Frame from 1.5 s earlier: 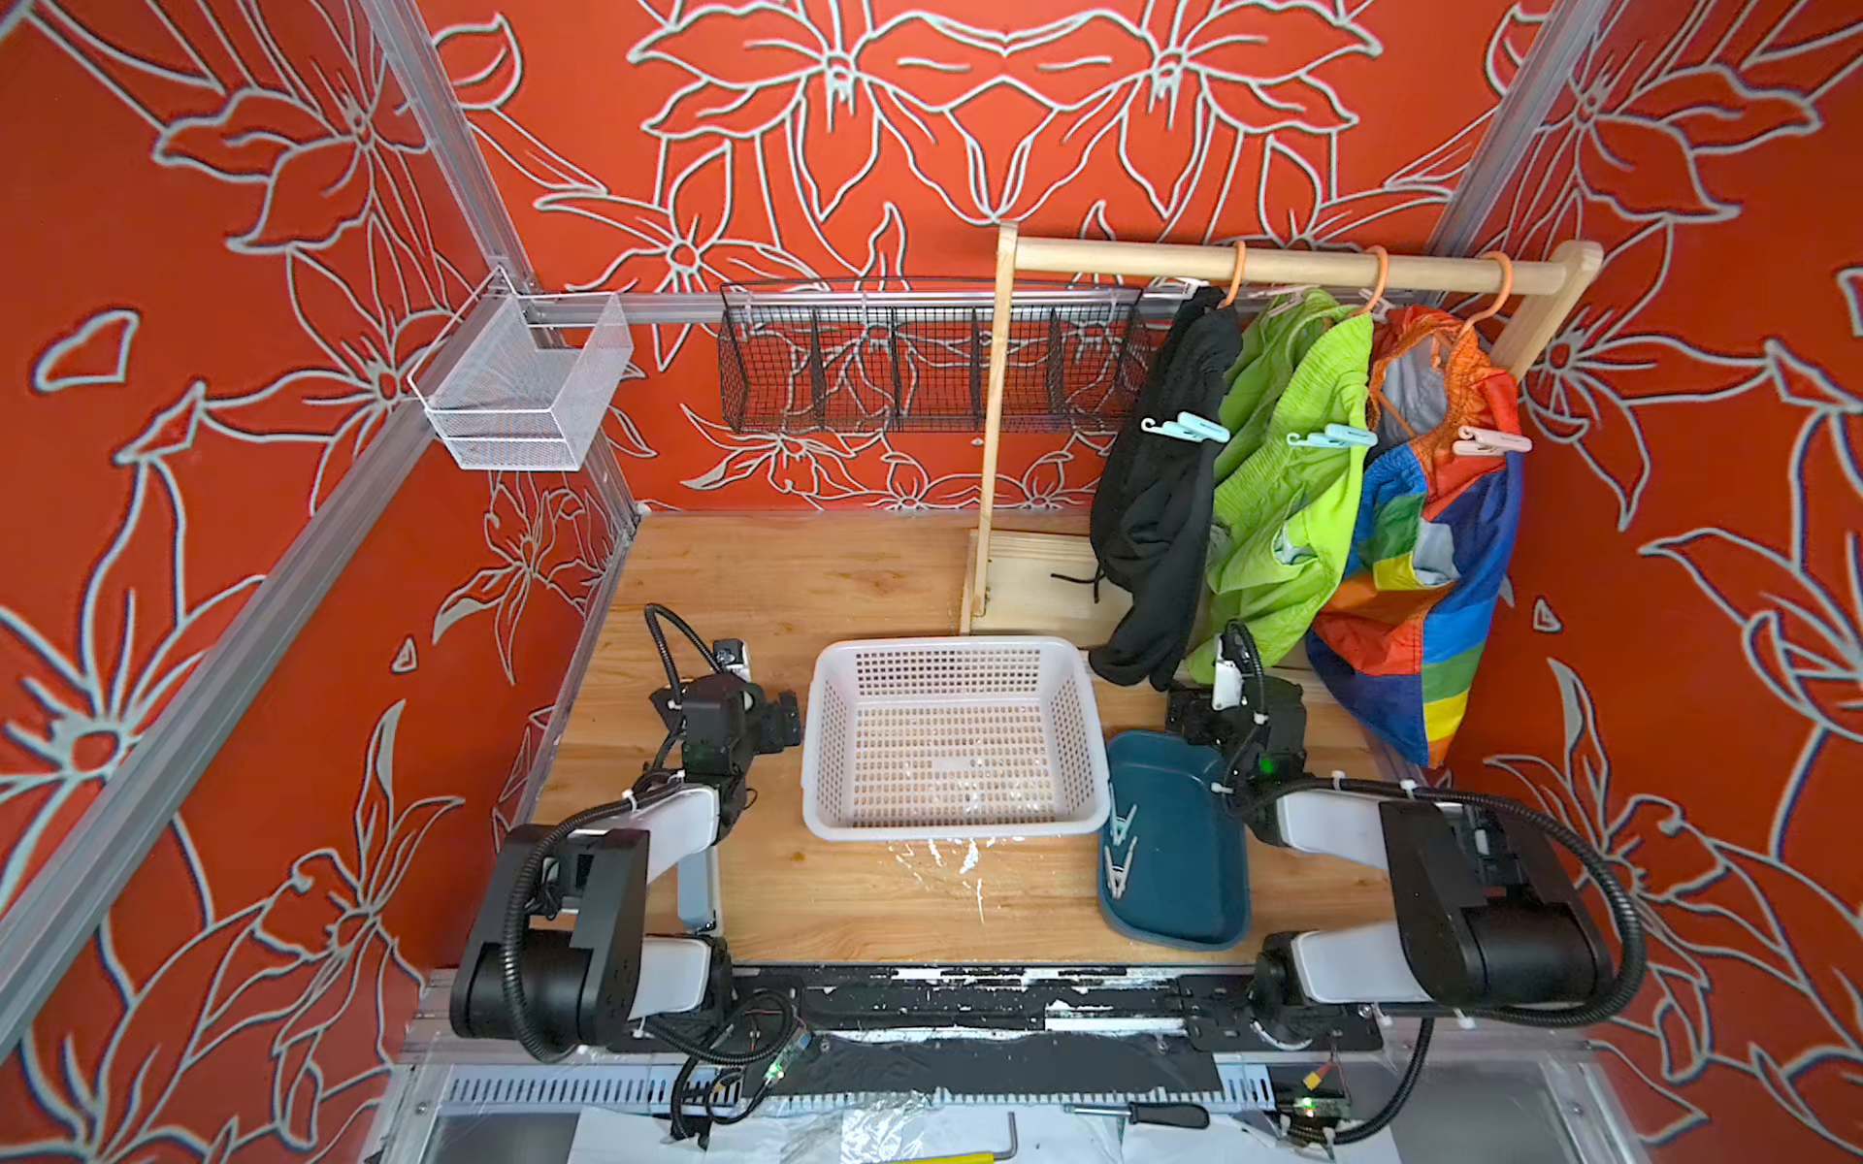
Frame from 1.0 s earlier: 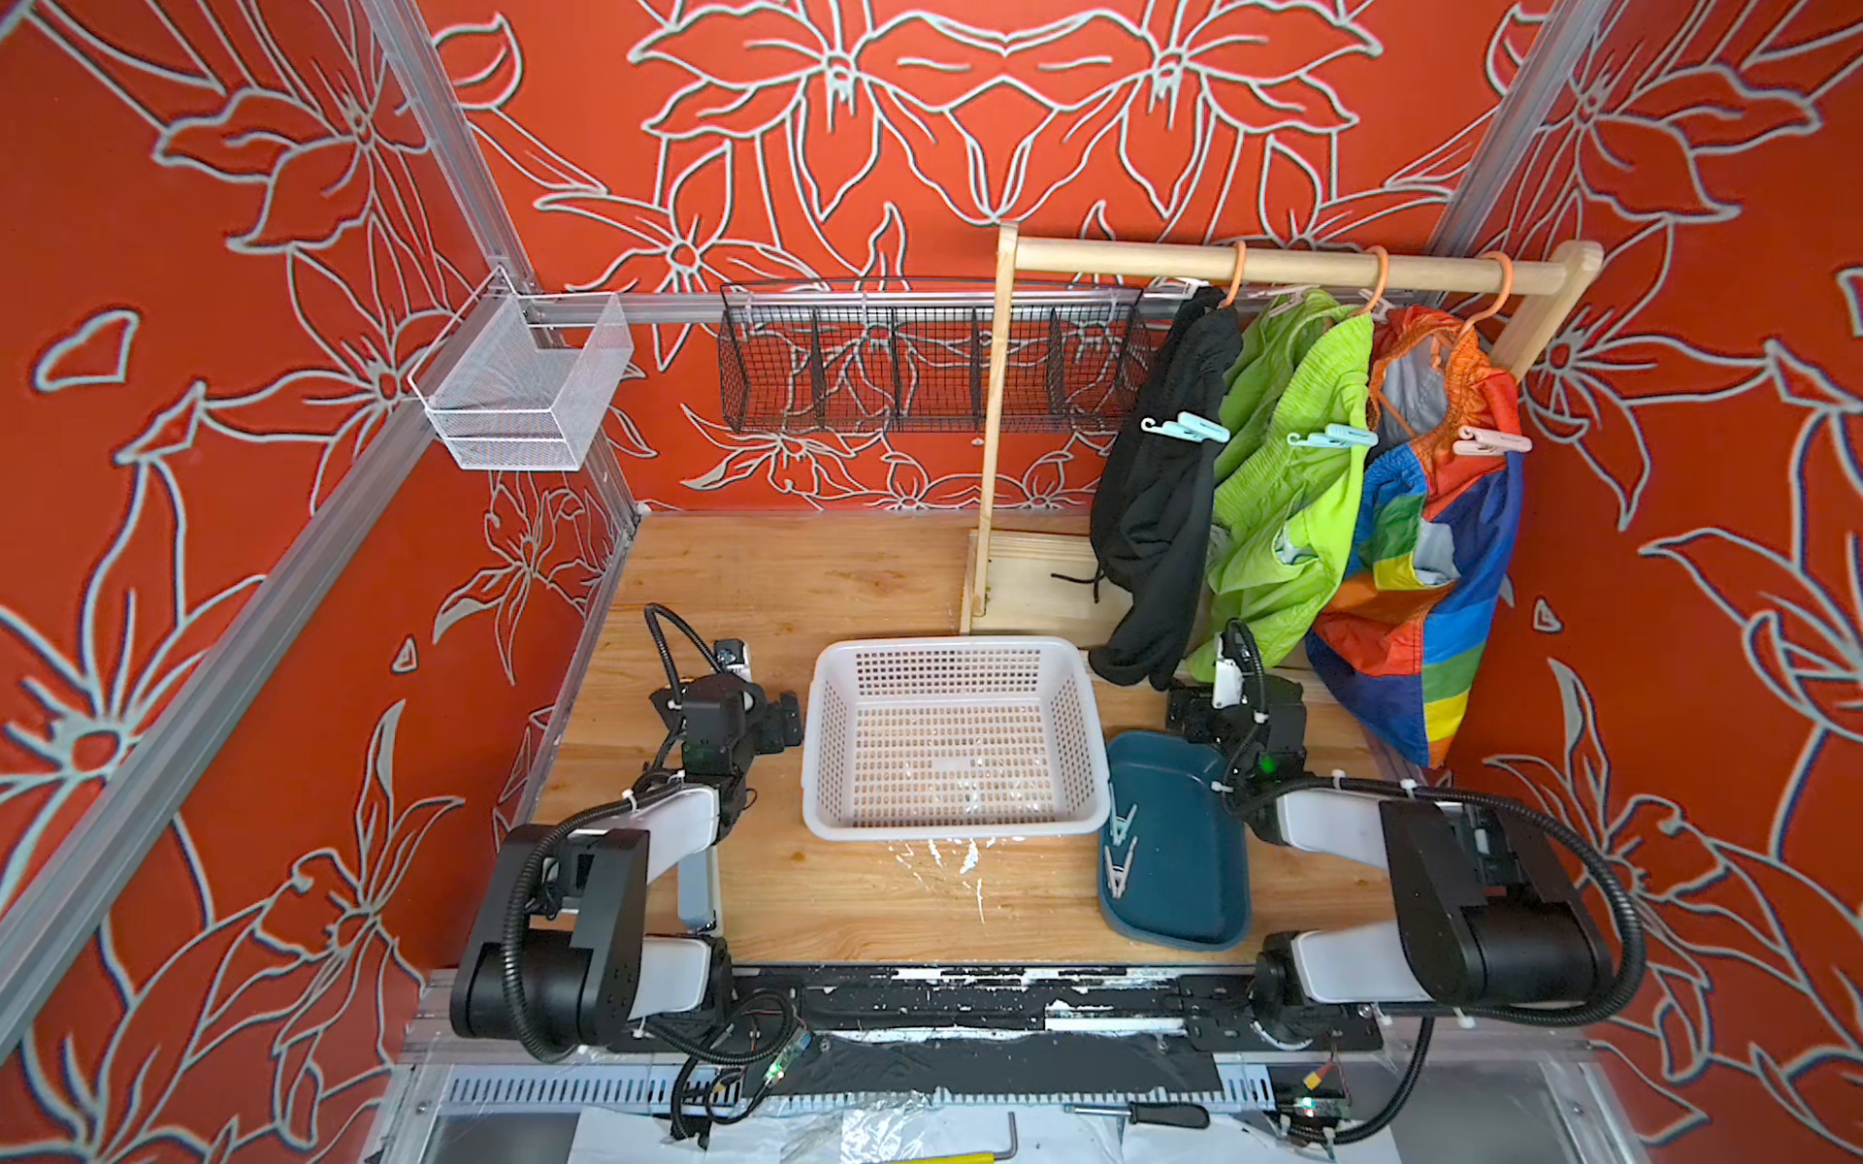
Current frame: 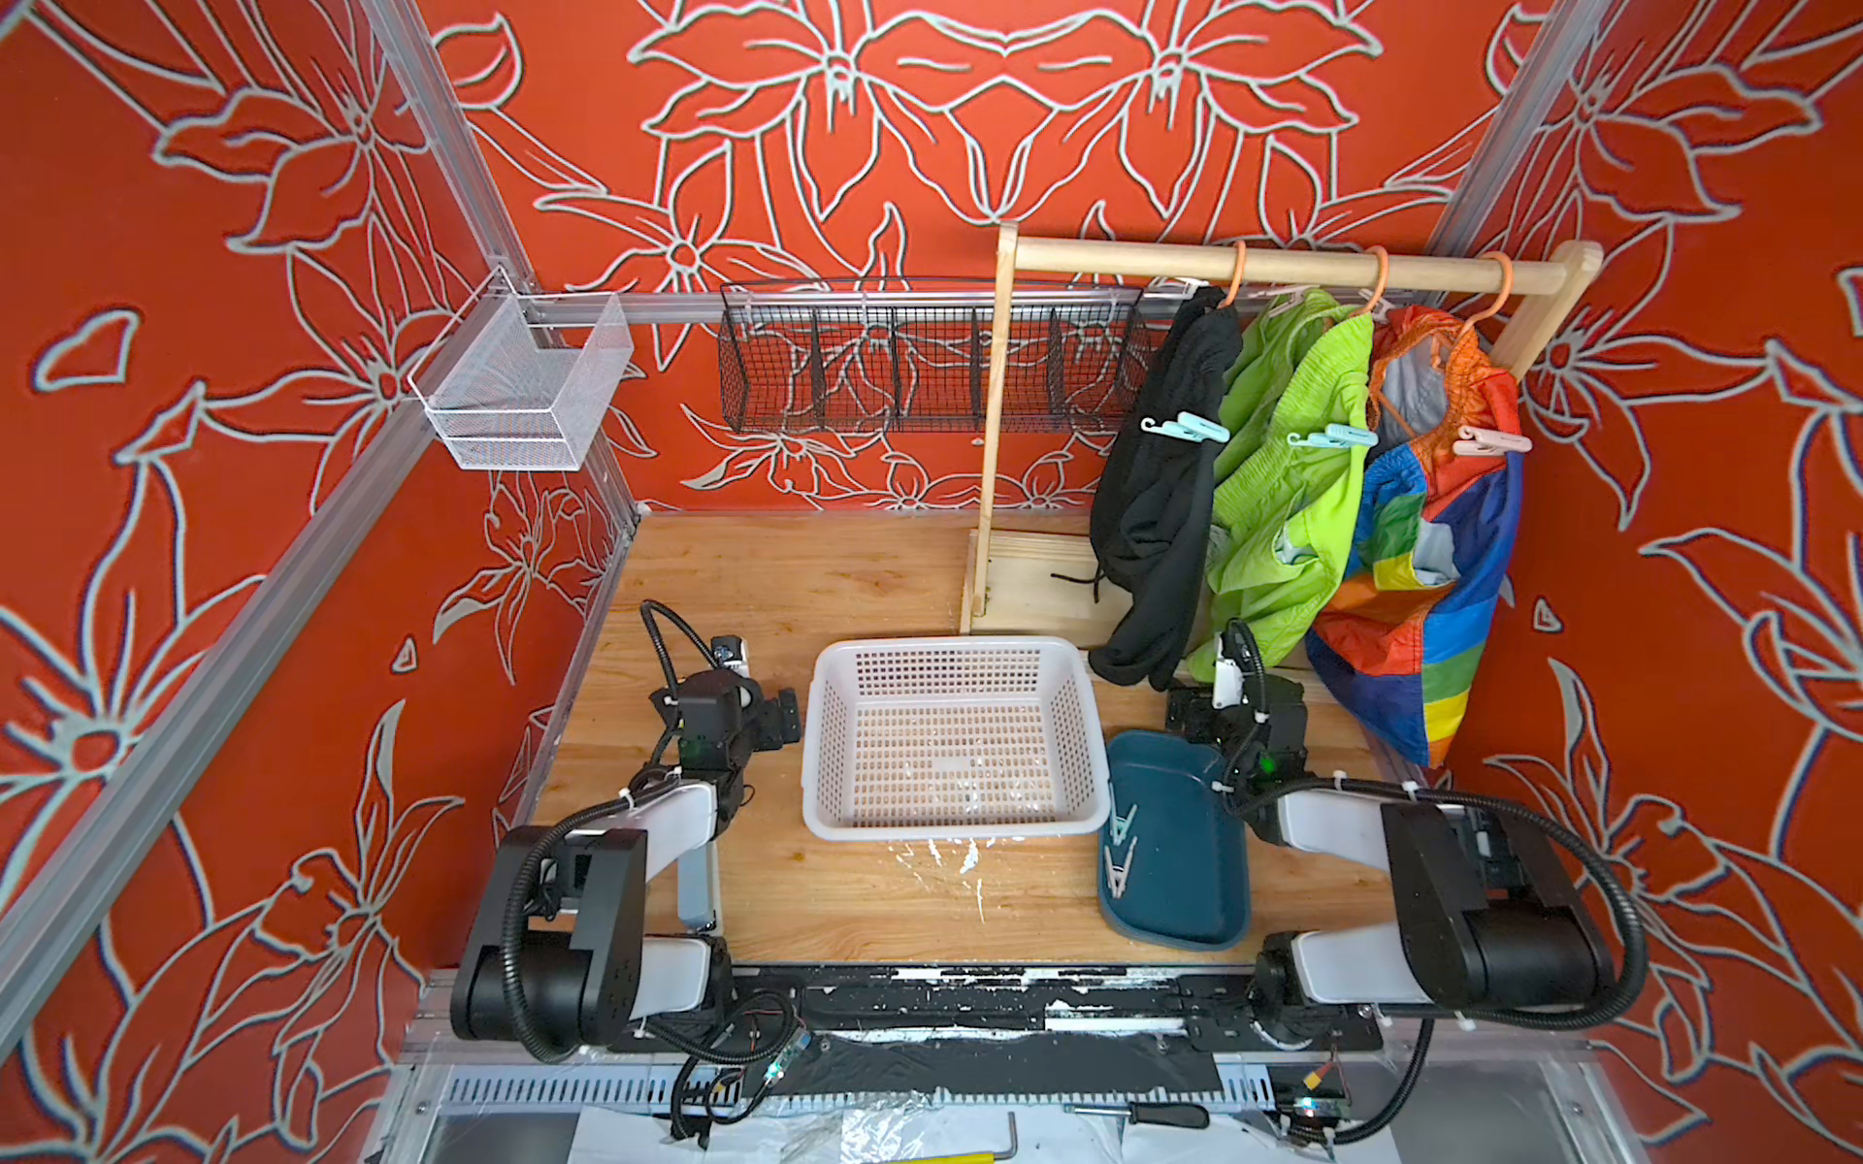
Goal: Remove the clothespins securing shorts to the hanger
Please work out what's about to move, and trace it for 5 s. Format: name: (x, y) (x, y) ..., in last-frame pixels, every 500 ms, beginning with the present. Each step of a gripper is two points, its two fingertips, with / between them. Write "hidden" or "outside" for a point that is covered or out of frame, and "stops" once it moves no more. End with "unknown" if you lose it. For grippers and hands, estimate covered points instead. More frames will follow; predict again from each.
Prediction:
black shorts: (1161, 495) (1161, 495) (1161, 495) (1161, 495) (1161, 495) (1161, 495) (1176, 496) (1191, 497) (1207, 502) (1209, 531) (1104, 560)
orange hanger: (1199, 349) (1199, 349) (1199, 349) (1199, 349) (1199, 349) (1199, 349) (1210, 343) (1220, 337) (1231, 334) (1208, 369) (1072, 426)
light blue clothespin: (1185, 428) (1185, 428) (1185, 428) (1185, 428) (1185, 428) (1185, 428) (1206, 418) (1228, 409) (1253, 405) (1259, 436) (1179, 472)
white clothespin: hidden hidden hidden hidden hidden hidden hidden hidden hidden (1120, 334) (955, 398)
robot's left gripper: (723, 698)/(789, 693) (682, 673)/(758, 649) (721, 664)/(801, 648) (783, 633)/(863, 640) (796, 634)/(873, 646) (795, 642)/(872, 655) (795, 640)/(872, 652) (797, 641)/(874, 652) (801, 643)/(877, 655) (785, 625)/(862, 629) (706, 608)/(786, 596)
robot's right gripper: (1169, 674)/(1236, 672) (1238, 635)/(1313, 662) (1241, 652)/(1323, 662) (1149, 536)/(1240, 515) (1138, 472)/(1220, 456) (1169, 459)/(1214, 455) (1196, 452)/(1206, 451) (1245, 411)/(1257, 409) (1268, 403)/(1281, 401) (1255, 454)/(1267, 450) (1164, 485)/(1171, 480)

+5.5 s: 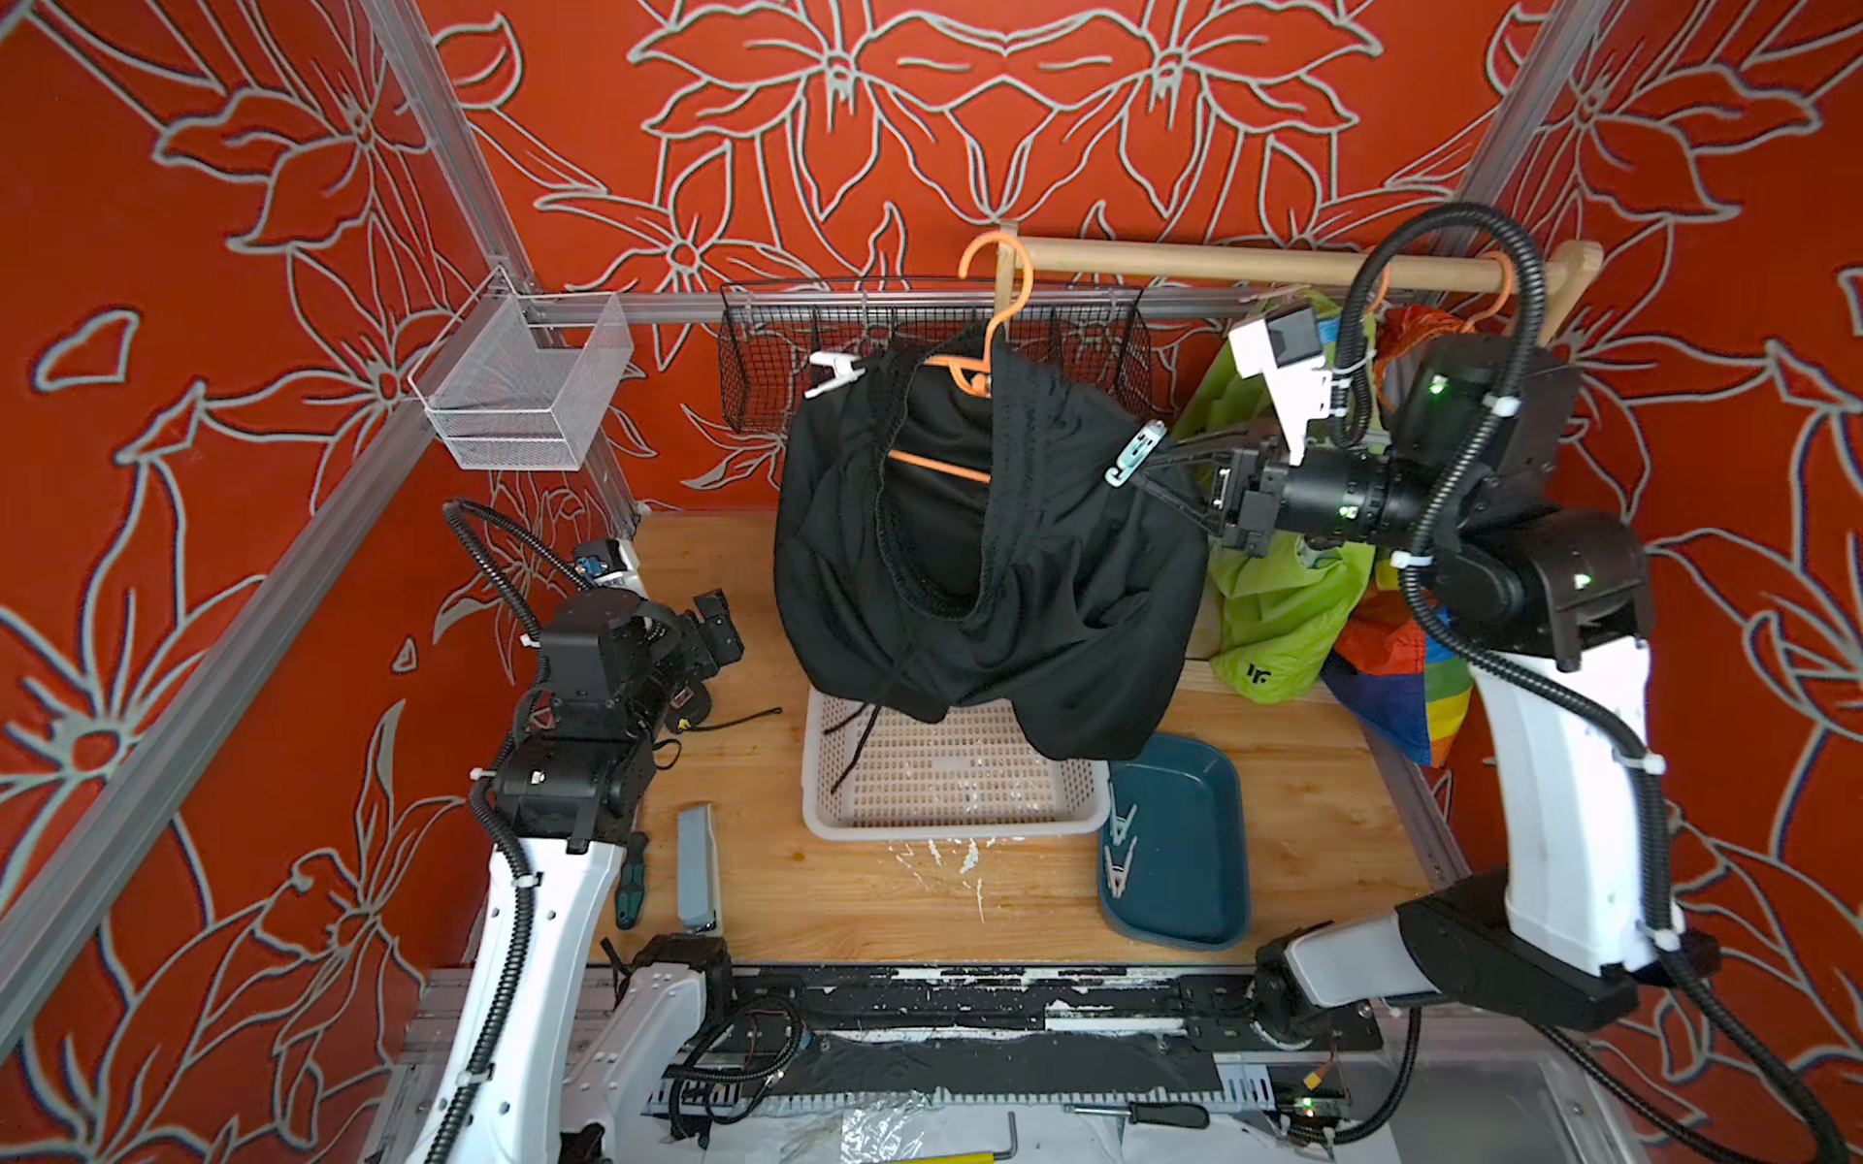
black shorts: (993, 544) (946, 614) (881, 597) (934, 643) (949, 687) stops
orange hanger: (981, 404) (903, 494) (849, 485) (905, 565) (905, 605) (899, 608) (894, 610) (886, 616) (878, 614) stops
light blue clothespin: (1135, 454) (1021, 529) (962, 519) (1025, 614) (1016, 646) (998, 640) (993, 642) (988, 645) (977, 643) (968, 638) (962, 633)
white clothespin: (835, 372) (792, 474) (737, 459) (795, 541) (806, 585) hidden hidden hidden hidden hidden hidden
robot's left gripper: (636, 623)/(719, 596) (655, 628)/(736, 605) (650, 620)/(734, 601) (666, 609)/(748, 594) (771, 559)/(847, 574) (847, 578)/(919, 612) (861, 537)/(934, 579) (853, 537)/(924, 574) (861, 541)/(903, 561) (877, 553)/(879, 553) (862, 546)/(891, 559)
robot's right gripper: (1120, 474)/(1123, 468) (1021, 557)/(1024, 553) (949, 506)/(952, 501) (1019, 617)/(1022, 611) (1015, 649)/(1019, 643) (998, 644)/(1001, 638) (994, 644)/(998, 639) (987, 648)/(991, 642) (977, 643)/(980, 637) (969, 644)/(972, 639) (964, 634)/(967, 629)

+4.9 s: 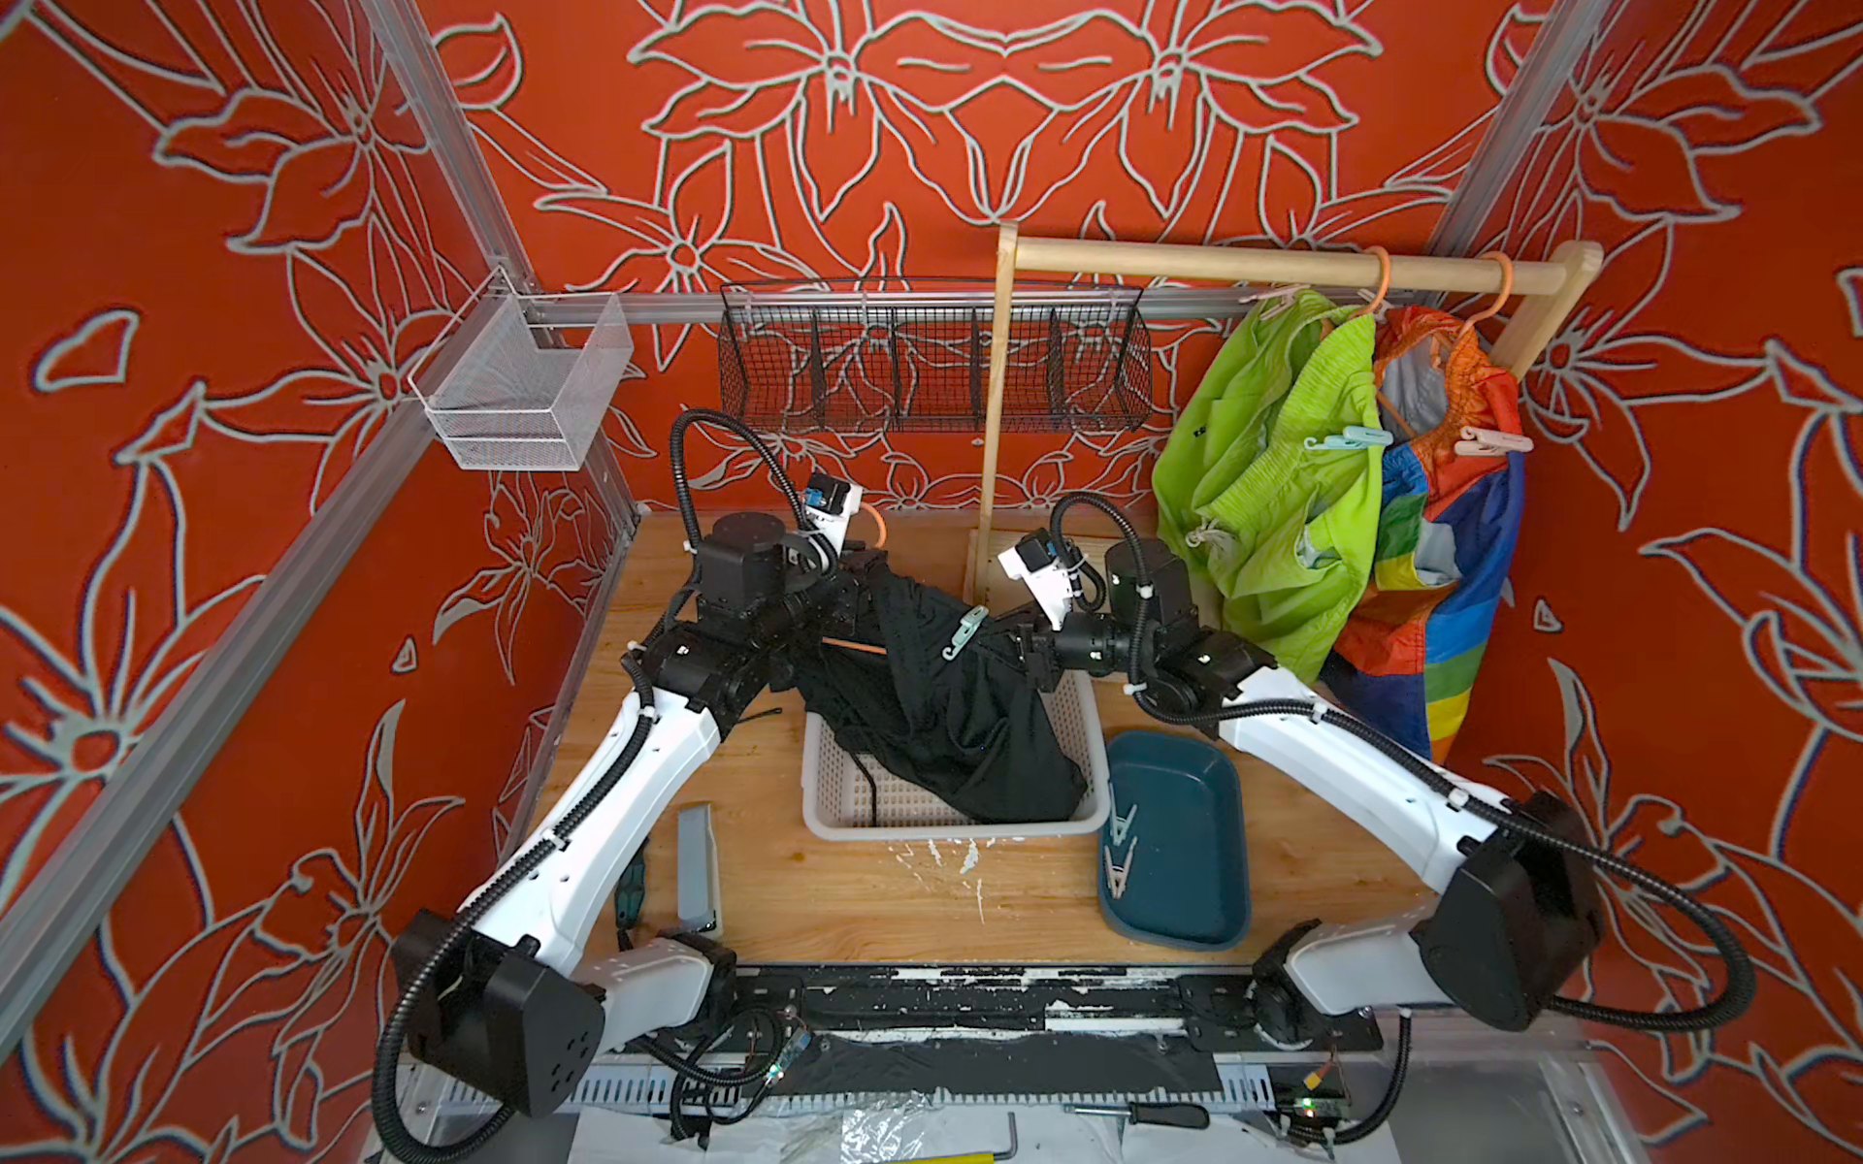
orange hanger: (865, 614) (859, 620) (856, 623) (879, 617) (903, 641) stops
light blue clothespin: (964, 631) (955, 640) (958, 626) (987, 597) (1022, 622) (1021, 618) (1015, 611) (1011, 606) stops
robot's left gripper: (866, 548)/(885, 556) (863, 552)/(886, 561) (866, 555)/(870, 557) (884, 548)/(888, 550) (912, 580)/(916, 582) stops
robot's right gripper: (964, 635)/(967, 631) (956, 644)/(959, 639) (954, 642)/(966, 624) (1038, 646)/(1096, 587) (1020, 664)/(1060, 588) (1000, 664)/(1030, 588) (997, 641)/(1020, 576) (999, 626)/(1016, 575) (1000, 613)/(1012, 577) stops

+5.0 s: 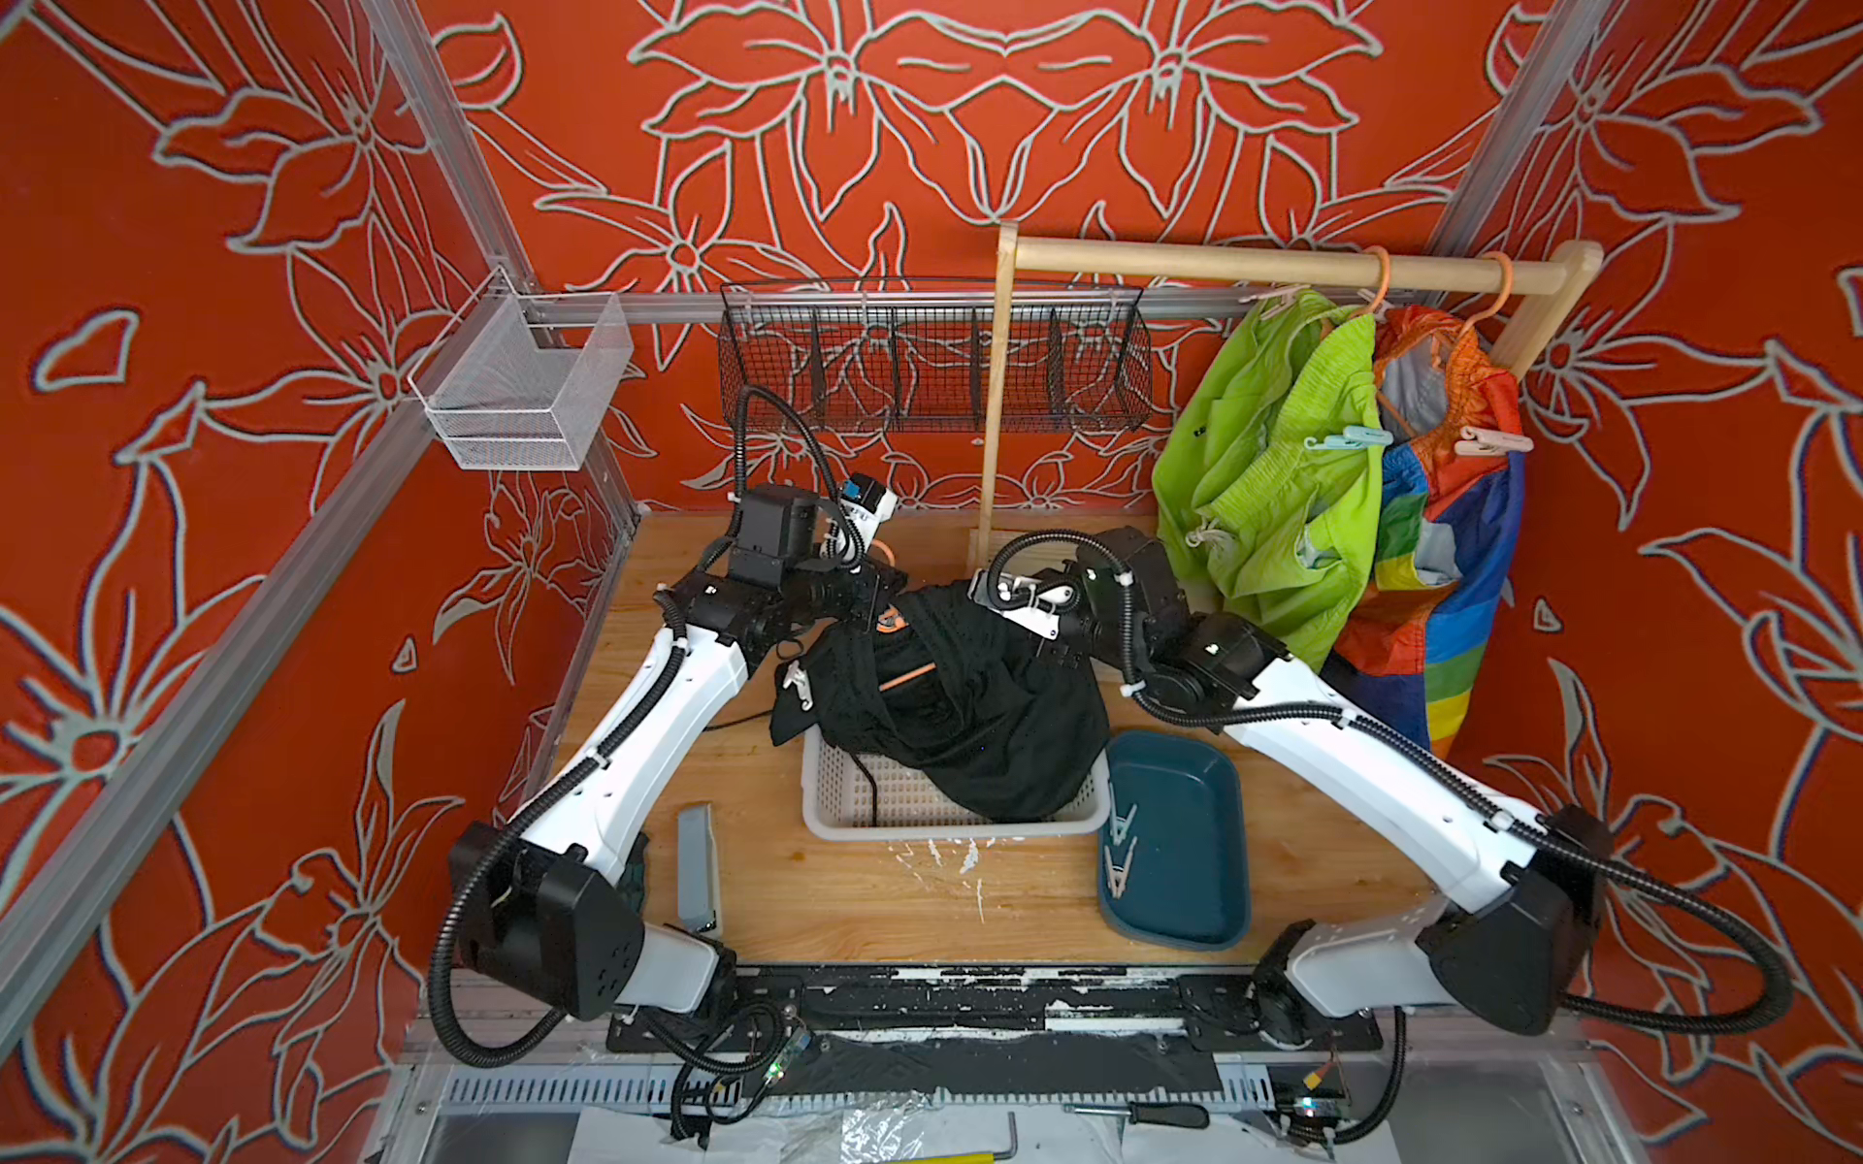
light blue clothespin: (1004, 597) (1007, 594) (1027, 584) (1070, 599) (1138, 730) (1181, 769) (1165, 805) (1164, 812) (1157, 773) stops
teal tray: (1173, 838) (1173, 838) (1173, 838) (1173, 838) (1173, 838) (1173, 838) (1173, 838) (1173, 835) (1168, 789) stops
robot's right gripper: (1006, 602)/(1015, 579) (1009, 594)/(1014, 579) (1018, 591)/(1022, 581) (1068, 613)/(1074, 605) (1143, 752)/(1149, 751) (1164, 773)/(1180, 774) (1139, 762)/(1188, 770) (1135, 745)/(1153, 750) (1123, 686)/(1140, 692) (1134, 618)/(1181, 619) (991, 624)/(1027, 578)

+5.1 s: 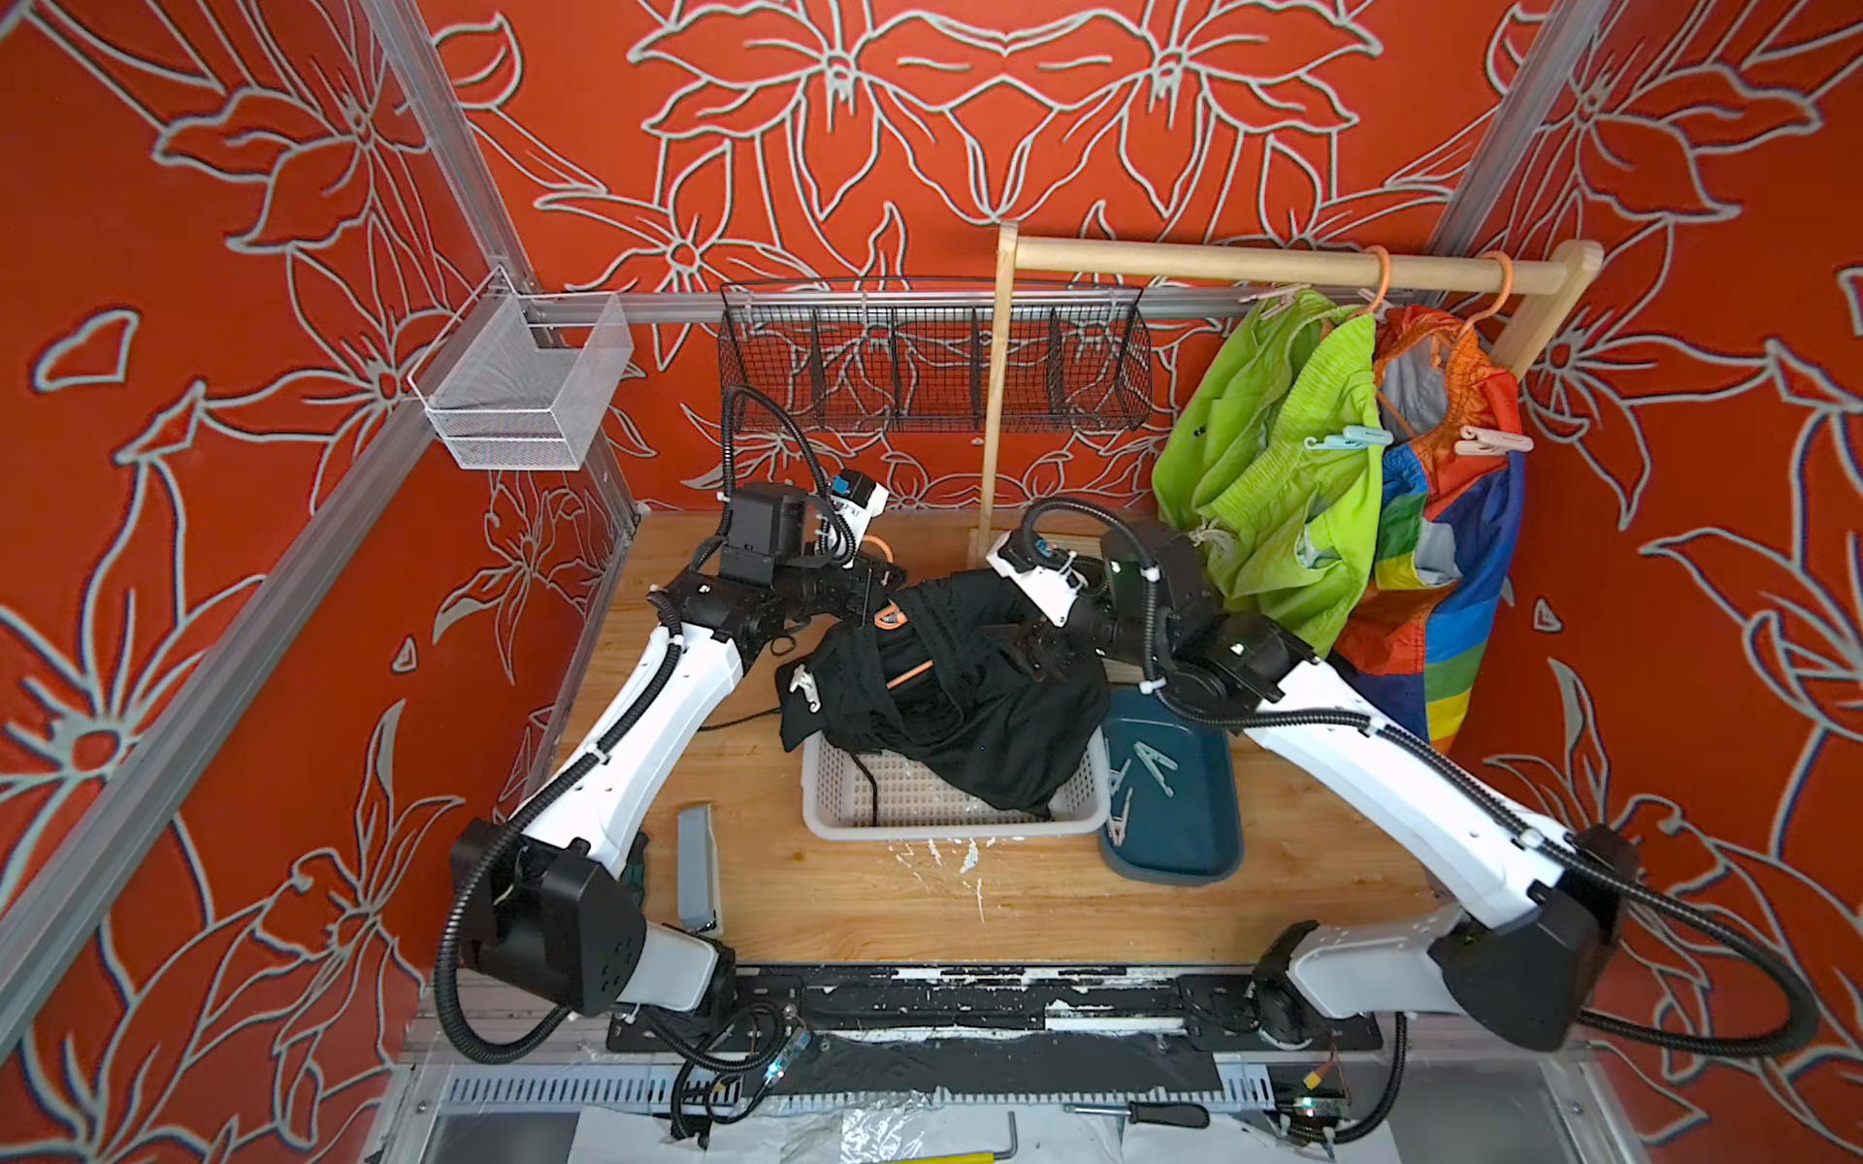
orange hanger: (897, 634) (899, 637) (883, 637) (921, 622) (972, 602) (984, 599) (981, 597) (982, 592) (983, 596) (996, 615) (1008, 639)
white clothespin: (806, 687) (806, 690) (785, 648) (824, 601) (879, 553) (893, 541) (888, 538) (891, 528) (901, 525) (919, 535) (937, 550)
robot's left gripper: (900, 574)/(904, 576) (904, 576)/(907, 577) (898, 574)/(902, 575) (832, 534)/(887, 551) (812, 538)/(868, 560) (826, 550)/(868, 570) (830, 549)/(866, 564) (845, 553)/(855, 557) (852, 551)/(857, 552) (863, 556)/(867, 557) (888, 570)/(892, 572)
robot's right gripper: (978, 624)/(1012, 574) (929, 618)/(949, 560) (926, 603)/(928, 599) (971, 621)/(973, 616) (1022, 599)/(1024, 595) (1030, 604)/(1033, 601) (1027, 602)/(1030, 598) (1028, 598)/(1031, 594) (1024, 603)/(1037, 586) (1040, 599)/(1082, 547) (953, 583)/(982, 523)

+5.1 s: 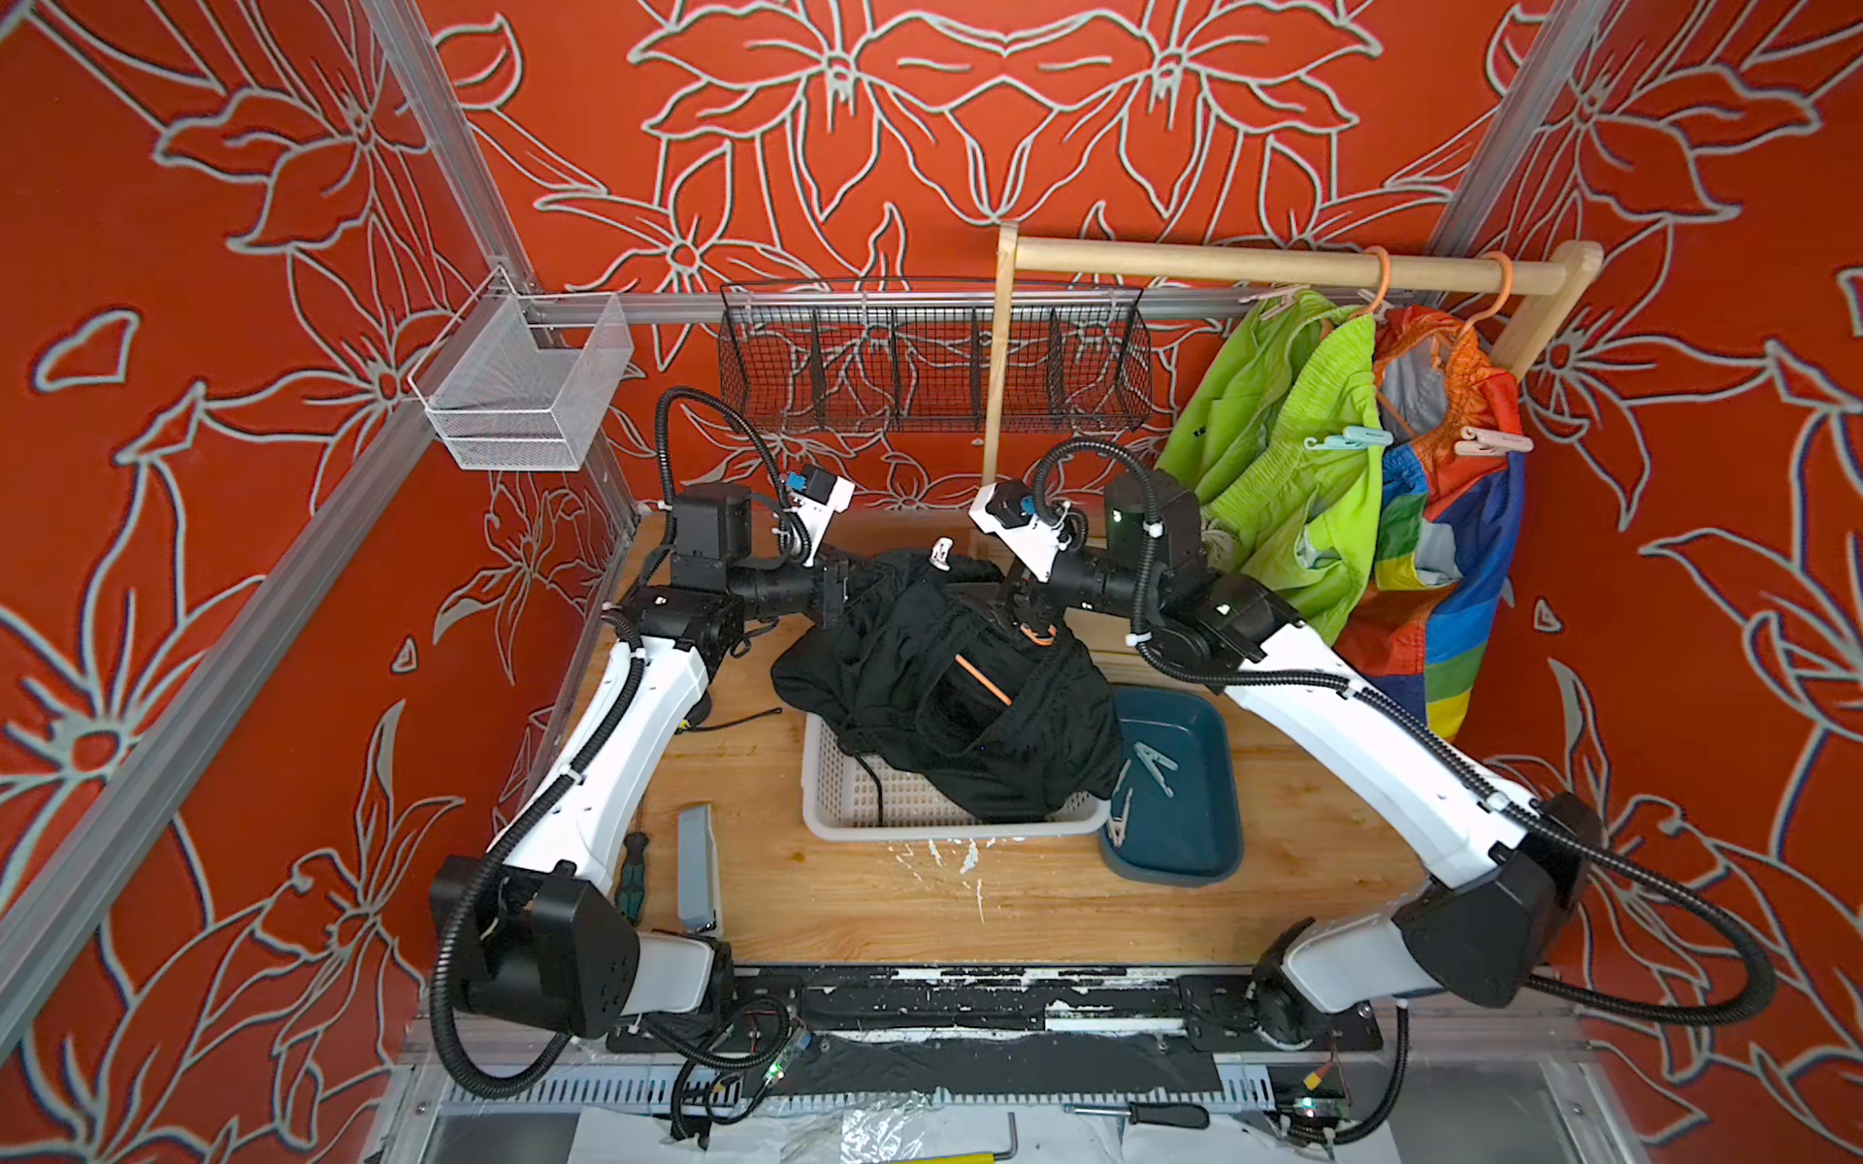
orange hanger: (1010, 643) (1013, 643) (1012, 645) (1011, 651) (1014, 649) (1004, 646) (964, 605) stops
white clothespin: (940, 553) (940, 552) (941, 549) (944, 546) (956, 543) (1013, 544) (1144, 681) (1141, 745) stops
robot's left gripper: (889, 571)/(893, 573) (889, 571)/(893, 573) (889, 572)/(893, 574) (889, 572)/(893, 574) (890, 571)/(893, 573) (883, 570)/(888, 572) (826, 545)/(832, 547) stops
robot's right gripper: (944, 583)/(972, 524) (927, 570)/(946, 527) (928, 559)/(938, 536) (931, 552)/(938, 536) (942, 538)/(950, 523) (1006, 542)/(1015, 529) (1134, 661)/(1147, 656) (1125, 728)/(1146, 727) (1115, 642)/(1163, 638) (1050, 551)/(1084, 546) (1020, 526)/(1044, 527)

